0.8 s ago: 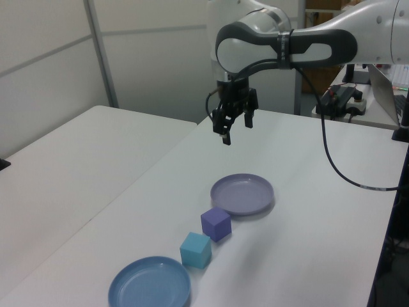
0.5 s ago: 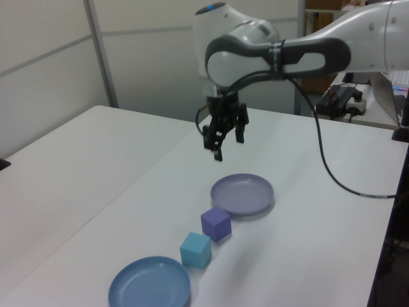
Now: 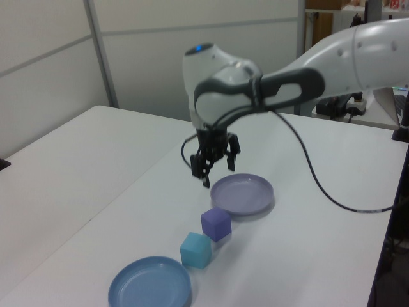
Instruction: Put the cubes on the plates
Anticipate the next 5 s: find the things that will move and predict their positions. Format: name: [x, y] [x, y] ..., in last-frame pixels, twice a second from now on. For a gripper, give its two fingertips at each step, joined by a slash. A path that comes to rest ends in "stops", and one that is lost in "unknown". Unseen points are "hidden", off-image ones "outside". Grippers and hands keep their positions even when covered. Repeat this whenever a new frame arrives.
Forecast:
purple cube: [216, 224] [216, 224] [217, 224] [217, 224] [217, 217] [239, 186] [252, 182] stops
purple plate: [242, 194] [242, 194] [242, 194] [242, 194] [242, 194] [252, 185] stops
gripper: [232, 171]/[209, 186] [230, 198]/[207, 214] [232, 204]/[210, 221] [226, 214]/[210, 227] [225, 209]/[211, 220] [248, 173]/[233, 180] [266, 172]/[248, 181] [254, 166]/[232, 179] [221, 203]/[201, 222] [212, 229]/[194, 253] [208, 236]/[192, 261]

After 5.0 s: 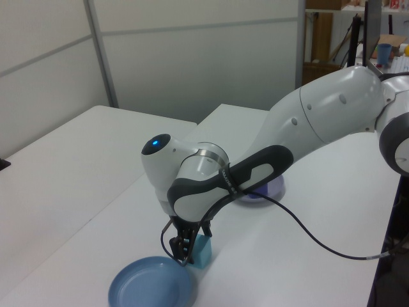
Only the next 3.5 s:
light blue cube: [196, 250] [189, 238] [181, 246] [173, 269] [170, 281] stops
gripper: [208, 236]/[192, 261] [200, 233]/[187, 250] [187, 227]/[173, 243] [182, 256]/[166, 275] [180, 245]/[156, 271] [215, 188]/[193, 209] [257, 148]/[239, 165] [265, 143]/[248, 159]

